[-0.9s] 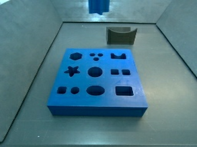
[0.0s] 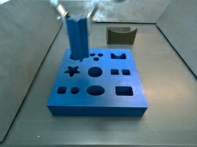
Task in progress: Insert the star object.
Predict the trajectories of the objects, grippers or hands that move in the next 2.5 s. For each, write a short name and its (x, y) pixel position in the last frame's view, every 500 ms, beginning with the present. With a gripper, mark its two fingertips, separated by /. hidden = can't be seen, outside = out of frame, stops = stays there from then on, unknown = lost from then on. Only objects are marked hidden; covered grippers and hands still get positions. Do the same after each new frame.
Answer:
blue star peg: (78, 38) (66, 54) (68, 56) (67, 60) (66, 63) (65, 65)
blue shape-hole board: (97, 81) (97, 81) (97, 81) (95, 82) (93, 83) (92, 83)
robot gripper: (67, 34)/(89, 34) (56, 50)/(76, 52) (58, 52)/(78, 54) (58, 57)/(77, 59) (57, 61)/(76, 63) (56, 64)/(75, 66)

